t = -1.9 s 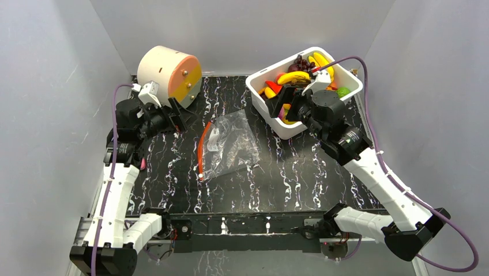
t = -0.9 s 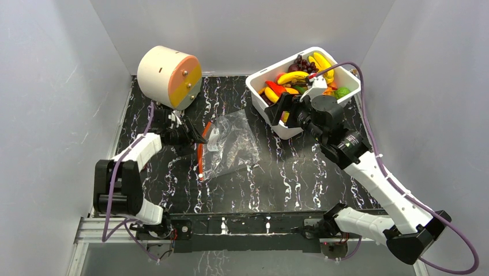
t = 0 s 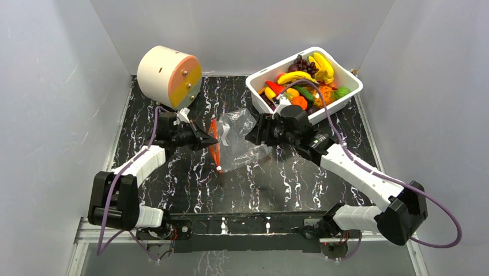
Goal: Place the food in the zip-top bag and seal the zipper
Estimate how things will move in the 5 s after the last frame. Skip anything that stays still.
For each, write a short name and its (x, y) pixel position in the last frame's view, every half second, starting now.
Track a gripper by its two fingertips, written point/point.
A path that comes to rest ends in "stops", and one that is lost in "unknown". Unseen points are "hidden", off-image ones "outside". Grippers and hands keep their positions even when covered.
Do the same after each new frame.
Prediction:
clear zip-top bag with orange zipper: (239, 140) (239, 141) (239, 141) (238, 142) (238, 139) (237, 138) (236, 139) (216, 124) (205, 130) (203, 134) (210, 132)
robot's left gripper: (217, 141)/(217, 141) (221, 140)/(221, 140) (222, 142)/(222, 142) (222, 143)/(222, 143) (217, 145)/(222, 138) (208, 142)/(217, 135) (217, 139)/(219, 137) (208, 124)/(208, 124) (196, 127)/(196, 127) (196, 132)/(196, 132) (191, 132)/(191, 132)
robot's right gripper: (246, 138)/(255, 137) (228, 154)/(231, 154) (224, 159)/(228, 159) (220, 157)/(223, 157) (225, 151)/(225, 151) (228, 149)/(228, 149) (225, 150)/(225, 150) (219, 145)/(228, 144) (207, 133)/(219, 133) (198, 128)/(208, 128) (226, 126)/(226, 126)

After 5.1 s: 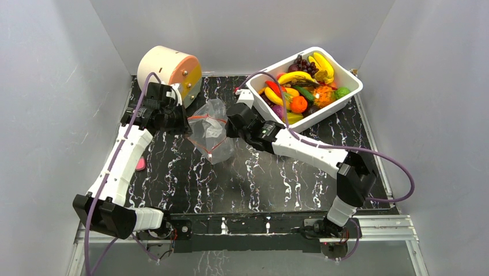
clear zip-top bag with orange zipper: (211, 132) (216, 138) (215, 139) (201, 128) (198, 145) (202, 159) (202, 159) (202, 157) stops
robot's left gripper: (191, 131)/(191, 131) (200, 129)/(208, 128) (203, 130)/(204, 129) (189, 114)/(189, 114) (200, 145)/(207, 144) (200, 134)/(211, 132) (208, 143)/(221, 142) (213, 147)/(218, 147) (211, 142)/(211, 142) (216, 148)/(216, 148) (216, 151)/(216, 151)
robot's right gripper: (227, 126)/(227, 126) (222, 126)/(222, 126) (221, 128)/(221, 128) (216, 130)/(216, 130) (225, 147)/(225, 147) (227, 146)/(227, 146) (226, 145)/(226, 145) (226, 145)/(226, 145) (230, 144)/(230, 144) (225, 136)/(233, 135) (247, 104)/(268, 100)

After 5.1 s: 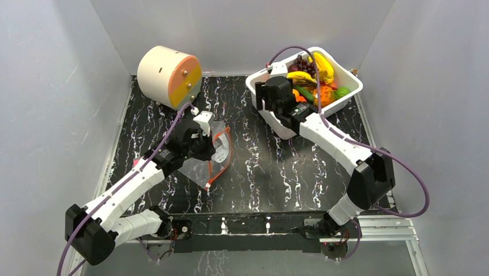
toy carrot with green leaves: hidden hidden hidden hidden (277, 90) (275, 89) (270, 103) (259, 135) (246, 155) (236, 156) (234, 149)
robot's right gripper: (261, 98)/(278, 96) (279, 96)/(292, 93) (276, 94)/(289, 88) (278, 93)/(286, 89) (278, 92)/(284, 90) (280, 91)/(286, 90) (273, 111)/(279, 110) (264, 145)/(268, 145) (248, 161)/(252, 161) (241, 153)/(246, 154) (236, 149)/(241, 150)

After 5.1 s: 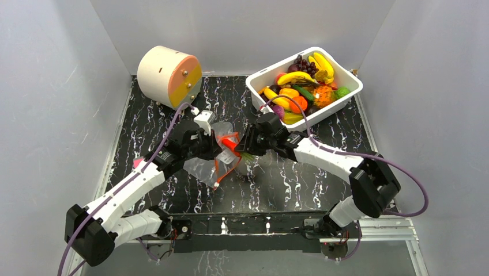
toy carrot with green leaves: (234, 148) (229, 150) (222, 152) (231, 156) (226, 153) (219, 153) (219, 150) (217, 151) (214, 155) stops
robot's right gripper: (237, 150)/(242, 151) (233, 152)/(238, 153) (220, 152)/(224, 154) (236, 160)/(241, 161) (228, 155)/(233, 156) (220, 152)/(225, 154) (219, 146)/(224, 148) (218, 146)/(226, 149) (226, 145)/(237, 145) (242, 115)/(257, 111) (277, 98)/(294, 96)

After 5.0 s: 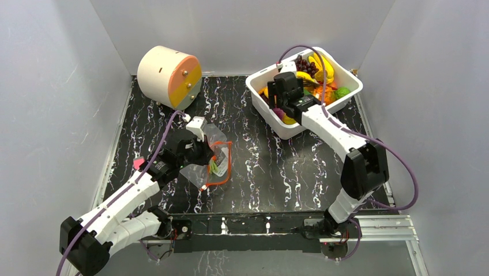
clear zip-top bag with orange zipper: (207, 157) (207, 157) (207, 157) (207, 157) (208, 157) (209, 156) (212, 155) (214, 155) (217, 155) (221, 152) (219, 150)
toy carrot with green leaves: (214, 159) (214, 159) (214, 159) (214, 159) (214, 158) (215, 158) (219, 156) (221, 156) (225, 155) stops
round orange fruit: hidden (299, 105) (297, 107) (297, 109) (297, 106) (294, 104) (280, 117) (254, 139) (237, 153) (233, 156) (231, 161)
robot's left gripper: (214, 152)/(214, 152) (214, 153)/(214, 153) (215, 153)/(215, 153) (215, 153)/(215, 153) (215, 153)/(215, 153) (218, 150)/(218, 150) (221, 147)/(221, 147) (224, 146)/(224, 146) (226, 143)/(226, 143) (225, 141)/(225, 141) (225, 139)/(225, 139)
robot's right gripper: (275, 100)/(291, 98) (286, 98)/(303, 97) (289, 100)/(304, 99) (291, 101)/(304, 100) (291, 99)/(303, 99) (291, 91)/(303, 92) (272, 105)/(283, 107) (245, 131)/(254, 132) (230, 143)/(239, 145) (229, 145)/(236, 147) (224, 150)/(232, 152)

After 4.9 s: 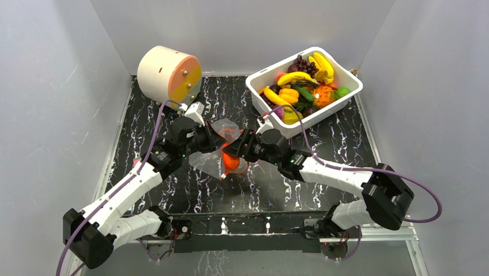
clear zip-top bag with orange zipper: (219, 150) (220, 151) (221, 154) (218, 153) (215, 156) (212, 158) stops
toy carrot with green leaves: (227, 152) (228, 153) (229, 155) (226, 155) (223, 158) (221, 159) stops
round orange fruit: (231, 160) (228, 163) (216, 161) (209, 149) hidden hidden hidden hidden hidden hidden hidden
robot's left gripper: (226, 139)/(226, 139) (224, 139)/(224, 139) (224, 139)/(224, 139) (222, 139)/(222, 139) (217, 145)/(217, 145) (217, 149)/(217, 149) stops
robot's right gripper: (225, 150)/(232, 152) (224, 151)/(235, 154) (225, 151)/(234, 153) (228, 149)/(236, 149) (240, 124)/(253, 121) (266, 101)/(278, 98) (288, 93)/(298, 90) (303, 92)/(312, 89) (303, 93)/(311, 89) (305, 95)/(311, 92) (304, 95)/(309, 93)

